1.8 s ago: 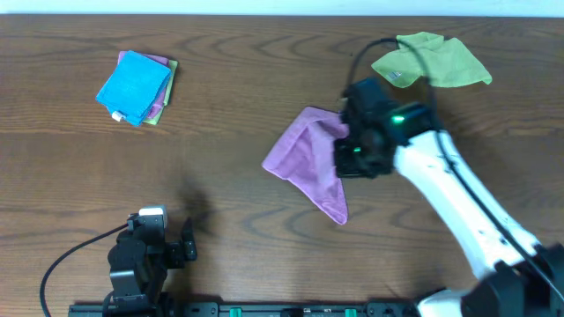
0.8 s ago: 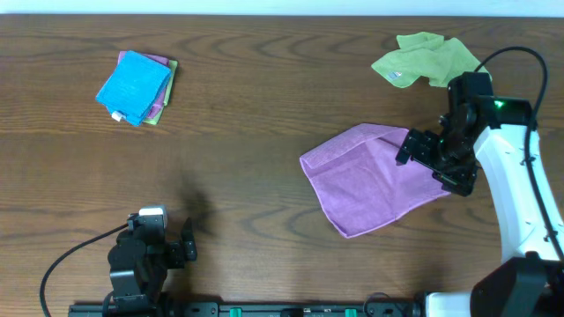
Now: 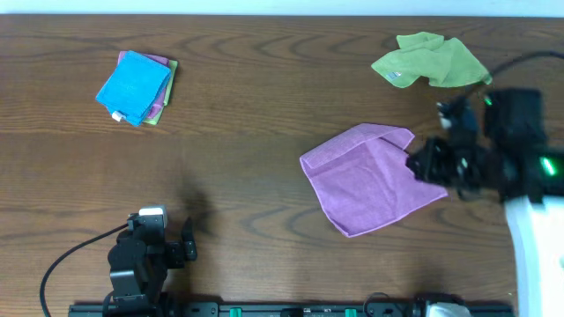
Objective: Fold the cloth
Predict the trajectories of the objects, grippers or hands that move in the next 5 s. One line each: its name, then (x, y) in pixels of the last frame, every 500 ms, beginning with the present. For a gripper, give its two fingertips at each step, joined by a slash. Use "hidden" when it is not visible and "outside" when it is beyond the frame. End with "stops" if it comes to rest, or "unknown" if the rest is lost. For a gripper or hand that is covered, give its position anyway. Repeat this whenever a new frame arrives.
purple cloth: (371, 178) (371, 178) (371, 178) (371, 178) (371, 178) (371, 178) (371, 178) (371, 178) (370, 178) (348, 177) (318, 173)
robot's left gripper: (146, 222)/(189, 220) (193, 225)/(217, 214) (208, 222)/(221, 207) (239, 206)/(262, 191) (255, 157)/(294, 154) (285, 148)/(321, 167) (300, 154)/(314, 163) (322, 165)/(323, 165) (323, 166)/(324, 166) (296, 165)/(296, 165) (262, 161)/(262, 161)
robot's right gripper: (408, 164)/(408, 164) (396, 205)/(416, 202) (389, 213)/(419, 208) (403, 196)/(403, 196) (406, 187)/(406, 187) (413, 182)/(413, 182) (416, 189)/(416, 189) (420, 201)/(420, 201) (419, 207)/(419, 207) (421, 206)/(421, 206) (396, 182)/(396, 182)

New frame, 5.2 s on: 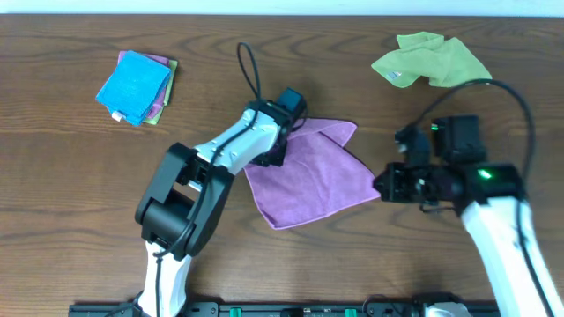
purple cloth: (308, 172) (299, 170) (295, 169) (269, 175) (261, 180) stops
robot's left gripper: (254, 158)/(255, 158) (251, 157)/(251, 158) (248, 158)/(248, 158) (226, 156)/(227, 156) (216, 134)/(217, 134) (221, 118)/(222, 118) (211, 115)/(212, 115) (202, 136)/(203, 136) (212, 187)/(213, 187) (213, 210)/(214, 210) (212, 215)/(213, 214)
robot's right gripper: (370, 184)/(370, 184) (354, 192)/(354, 192) (350, 194)/(350, 194) (316, 218)/(316, 218) (306, 237)/(306, 237) (304, 240)/(304, 240) (303, 222)/(303, 222) (330, 164)/(330, 164) (311, 149)/(311, 149) (303, 144)/(303, 144) (304, 143)/(304, 143)

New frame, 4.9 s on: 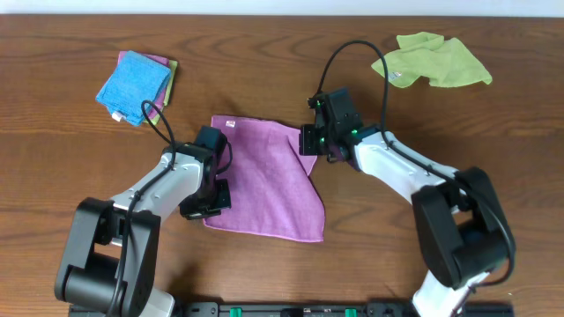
purple cloth: (261, 179) (266, 183) (274, 184) stops
robot's left gripper: (212, 215)/(213, 214) (212, 216)/(212, 216) (211, 220)/(212, 219) (216, 197)/(217, 197) (228, 158)/(229, 158) (239, 159)/(240, 158) (242, 146)/(243, 146) (241, 142)/(241, 142) (237, 124)/(238, 124) (237, 117)/(238, 117) (205, 101)/(205, 101)
robot's right gripper: (303, 140)/(303, 140) (313, 139)/(313, 139) (337, 121)/(337, 121) (347, 99)/(347, 99) (314, 148)/(314, 148) (309, 203)/(309, 203) (305, 226)/(305, 226) (305, 233)/(305, 233) (301, 239)/(301, 239) (301, 240)/(301, 240) (306, 226)/(306, 226)

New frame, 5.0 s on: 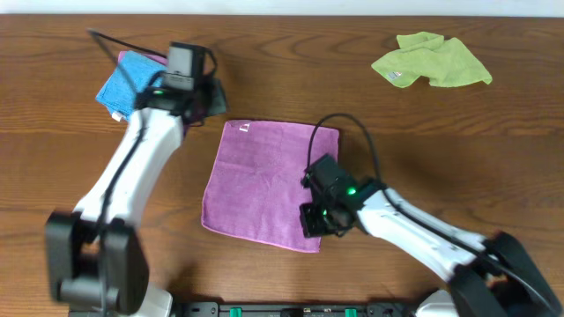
robot's left gripper: (205, 101)/(205, 101) (186, 169)/(187, 168) (194, 221)/(201, 219) (201, 224)/(212, 220) (204, 222)/(210, 220) (199, 226)/(214, 220) (199, 224)/(210, 219) (204, 225)/(205, 224) (206, 227)/(207, 227) (206, 230)/(207, 230) (207, 233)/(208, 233)
robot's right gripper: (306, 226)/(306, 226) (326, 224)/(326, 224) (329, 254)/(340, 255) (327, 251)/(338, 252) (325, 248)/(339, 249) (326, 250)/(341, 252) (326, 249)/(340, 251) (325, 248)/(341, 251) (320, 247)/(335, 251) (309, 249)/(324, 252) (319, 254)/(319, 254)

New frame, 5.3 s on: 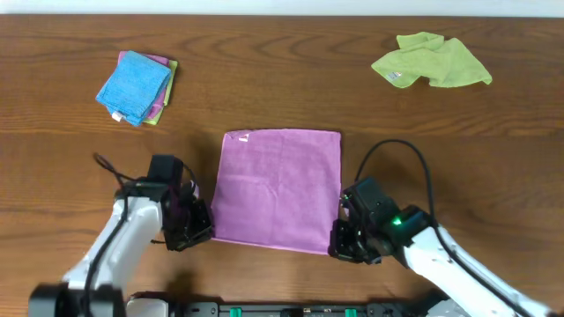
purple cloth: (277, 190) (282, 190) (283, 173) (287, 151) (287, 154) (287, 156) (286, 158) (286, 158) (293, 160) (328, 160) (355, 150)
robot's left gripper: (212, 235)/(213, 235) (213, 221)/(213, 220) (223, 177)/(223, 177) (229, 133)/(230, 132) (210, 163)/(231, 154) (221, 139)/(222, 139) (233, 155)/(233, 155) (233, 155)/(234, 155) (233, 155)/(234, 155) (208, 139)/(208, 138) (187, 163)/(187, 163)
robot's right gripper: (331, 252)/(331, 252) (337, 241)/(337, 241) (343, 190)/(343, 190) (344, 144)/(344, 144) (334, 169)/(353, 178) (342, 147)/(342, 147) (331, 150)/(362, 160) (332, 152)/(364, 164) (319, 161)/(332, 167) (371, 168)/(371, 168) (375, 142)/(375, 142)

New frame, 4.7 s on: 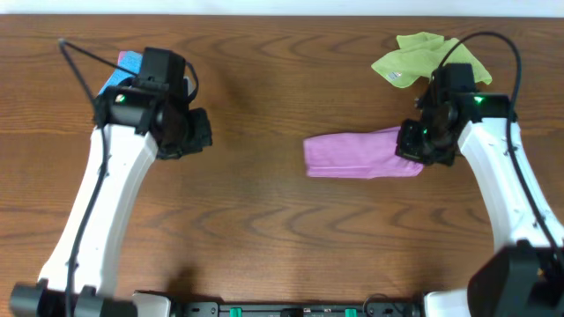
purple cloth: (363, 154) (349, 148) (348, 148) (348, 148) (346, 148) (341, 149) (343, 148) (339, 147) (329, 147) (308, 144) (248, 100)
robot's left gripper: (197, 143)/(198, 143) (184, 171)/(185, 171) (184, 171)/(185, 170) (186, 160)/(206, 157) (216, 167)/(233, 164) (219, 166)/(241, 161) (261, 159)/(294, 153) (296, 169)/(324, 157) (308, 172)/(335, 157) (299, 162)/(300, 161) (247, 101)/(248, 100)
robot's right gripper: (403, 154)/(403, 154) (362, 144)/(362, 144) (341, 140)/(355, 143) (335, 126)/(368, 132) (345, 125)/(345, 125) (326, 147)/(326, 147) (383, 126)/(383, 126) (381, 150)/(381, 150) (353, 155)/(353, 155) (355, 164)/(355, 164) (367, 162)/(367, 162)

